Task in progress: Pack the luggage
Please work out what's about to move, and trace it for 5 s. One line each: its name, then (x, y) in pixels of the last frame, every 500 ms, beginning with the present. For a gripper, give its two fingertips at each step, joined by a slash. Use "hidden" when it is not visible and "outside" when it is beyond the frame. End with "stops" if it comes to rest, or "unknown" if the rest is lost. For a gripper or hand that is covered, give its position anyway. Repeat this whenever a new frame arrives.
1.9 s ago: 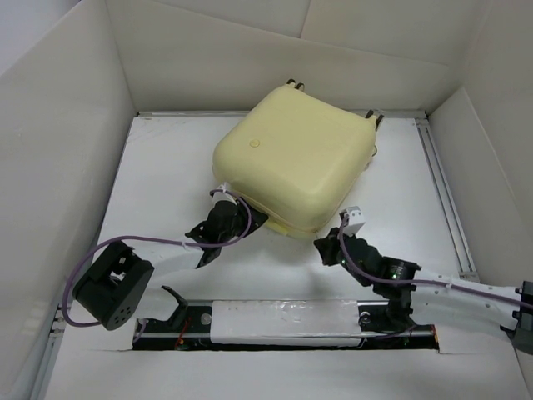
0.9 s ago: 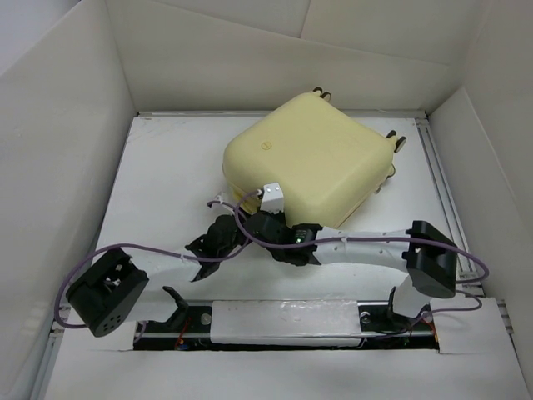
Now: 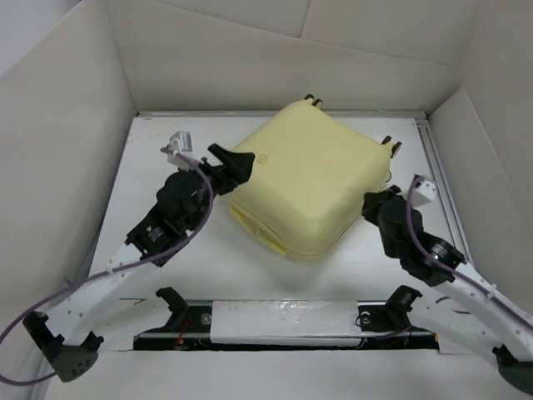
pale yellow wheeled suitcase: (304, 178) (304, 178) (290, 178) (275, 178) (266, 177) (267, 177) (269, 176) (275, 172) (285, 172) (301, 180) (304, 186)
robot's left gripper: (229, 165)/(253, 154) (190, 145)/(204, 131) (212, 174)/(218, 166) (217, 189)/(226, 183) (214, 214)/(227, 206) (212, 231)/(220, 226) (219, 231)/(224, 228) (237, 225)/(239, 224) (241, 219)/(242, 219) (235, 222)/(241, 218) (214, 185)/(235, 170)
robot's right gripper: (366, 193)/(367, 193) (368, 211)/(373, 215) (346, 196)/(350, 197) (333, 153)/(347, 155) (340, 173)/(340, 173) (310, 242)/(319, 239) (306, 230)/(314, 228) (302, 238)/(302, 238) (264, 254)/(264, 254) (258, 255)/(258, 255) (277, 292)/(295, 287)

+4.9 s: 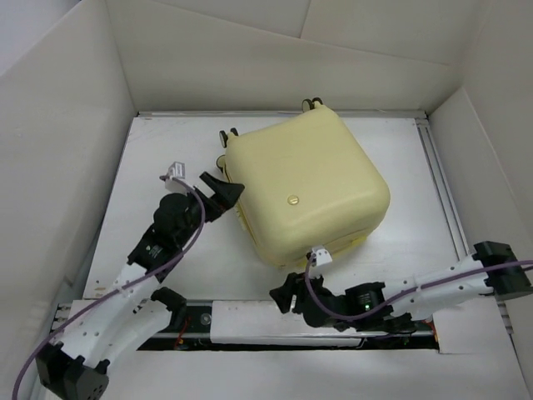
pale yellow wheeled suitcase: (304, 186) (304, 186) (304, 186) (303, 186) (289, 179) (269, 169) (269, 170) (269, 169) (271, 174) (272, 176) (271, 163)
robot's left gripper: (222, 199)/(243, 185) (202, 162)/(215, 140) (224, 146)/(234, 125) (239, 143)/(244, 129) (209, 156)/(214, 140) (185, 175)/(192, 159) (185, 179)/(194, 163) (184, 174)/(193, 159) (187, 177)/(195, 162) (185, 181)/(193, 166) (193, 185)/(199, 182)
robot's right gripper: (271, 289)/(287, 284) (301, 284)/(317, 282) (313, 280)/(329, 280) (326, 259)/(336, 260) (324, 232)/(333, 233) (330, 217)/(337, 217) (315, 238)/(326, 235) (313, 236)/(321, 233) (314, 236)/(314, 236) (304, 264)/(304, 264) (325, 218)/(325, 218)

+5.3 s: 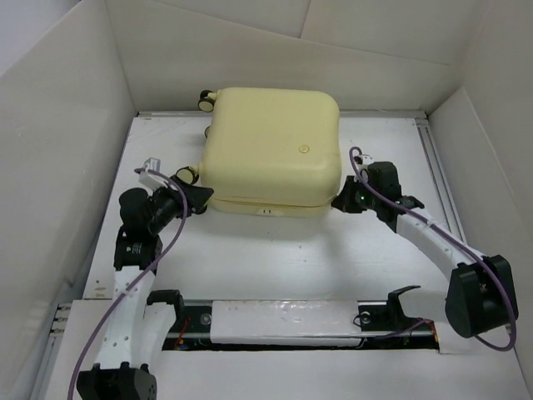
pale yellow wheeled suitcase: (271, 152) (270, 153) (269, 155) (270, 155) (270, 152) (270, 152) (270, 152) (271, 152) (282, 150) (289, 156) (291, 159)
robot's left gripper: (203, 192)/(211, 188) (261, 191)/(266, 191) (290, 219)/(295, 219) (300, 213)/(305, 213) (303, 212)/(307, 212) (237, 188)/(260, 180) (161, 197)/(169, 173) (187, 173)/(193, 153) (196, 168)/(201, 154) (252, 201)/(261, 192) (264, 218)/(274, 212)
robot's right gripper: (331, 203)/(331, 203) (330, 204)/(330, 204) (326, 213)/(326, 213) (324, 221)/(324, 221) (305, 223)/(305, 223) (296, 223)/(296, 223) (300, 221)/(300, 221) (301, 221)/(301, 221) (307, 215)/(307, 215) (329, 203)/(329, 203) (246, 274)/(246, 274)

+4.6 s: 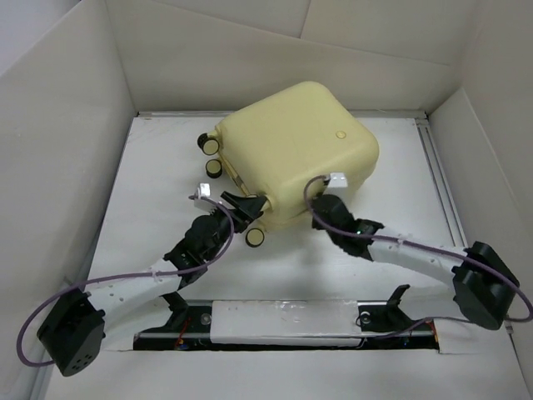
robot's left gripper: (255, 206)/(265, 198) (264, 221)/(274, 215) (259, 224)/(264, 222) (259, 225)/(275, 221) (264, 219)/(282, 218) (268, 216)/(285, 216) (270, 215)/(287, 216) (274, 217)/(289, 217) (278, 220)/(292, 220) (265, 220)/(284, 216) (201, 145)/(220, 131)
robot's right gripper: (312, 212)/(312, 212) (247, 270)/(247, 270) (309, 234)/(317, 233) (323, 215)/(332, 214) (316, 217)/(326, 214) (317, 216)/(321, 215) (317, 216)/(317, 216) (301, 235)/(301, 235) (277, 240)/(277, 240) (255, 257)/(267, 253) (279, 266)/(284, 264)

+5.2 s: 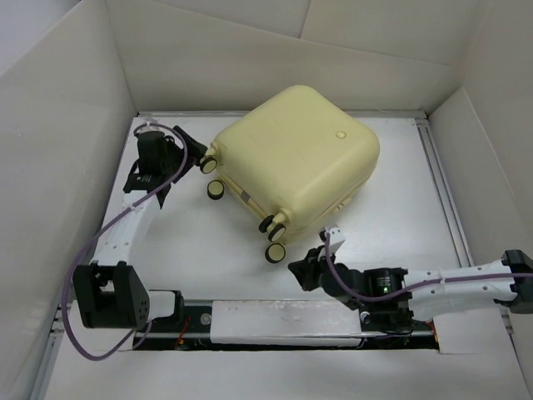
pale yellow wheeled suitcase: (292, 163) (292, 163) (292, 163) (292, 163) (292, 163) (292, 163) (291, 163) (291, 163) (292, 165) (287, 160) (276, 149)
robot's left gripper: (187, 164)/(205, 147) (192, 162)/(210, 146) (198, 159)/(209, 146) (202, 162)/(217, 148) (203, 170)/(217, 158) (200, 162)/(214, 150) (192, 159)/(205, 146) (197, 160)/(205, 148) (200, 157)/(206, 148) (202, 175)/(209, 168) (213, 199)/(221, 195)
robot's right gripper: (289, 264)/(289, 264) (292, 268)/(303, 264) (299, 267)/(312, 262) (306, 265)/(322, 260) (304, 263)/(322, 257) (304, 263)/(322, 257) (304, 264)/(321, 258) (306, 257)/(325, 252) (329, 224)/(334, 224) (341, 189)/(347, 189) (334, 178)/(342, 177)

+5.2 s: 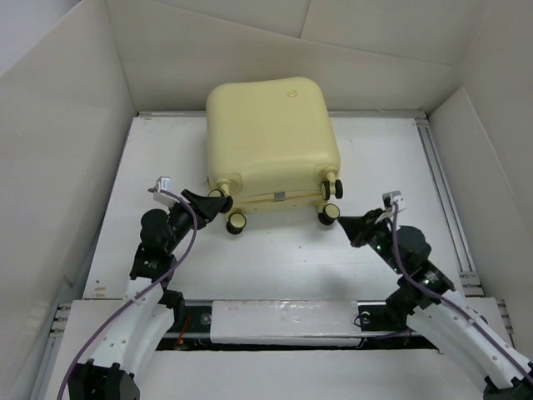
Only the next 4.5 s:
pale yellow wheeled suitcase: (272, 147) (272, 147) (272, 148) (272, 148) (271, 148) (271, 148) (275, 150) (282, 152) stops
robot's left gripper: (216, 202)/(224, 198) (216, 203)/(224, 199) (216, 204)/(225, 201) (218, 206)/(226, 203) (218, 207)/(227, 204) (220, 208)/(228, 205) (220, 207)/(229, 204) (224, 205)/(232, 202) (223, 205)/(230, 202) (226, 209)/(234, 206)
robot's right gripper: (338, 217)/(338, 217) (326, 214)/(335, 212) (322, 198)/(330, 195) (326, 193)/(334, 191) (328, 198)/(337, 197) (326, 191)/(326, 191) (314, 209)/(314, 209) (258, 216)/(258, 216) (221, 212)/(221, 212) (231, 245)/(245, 238)

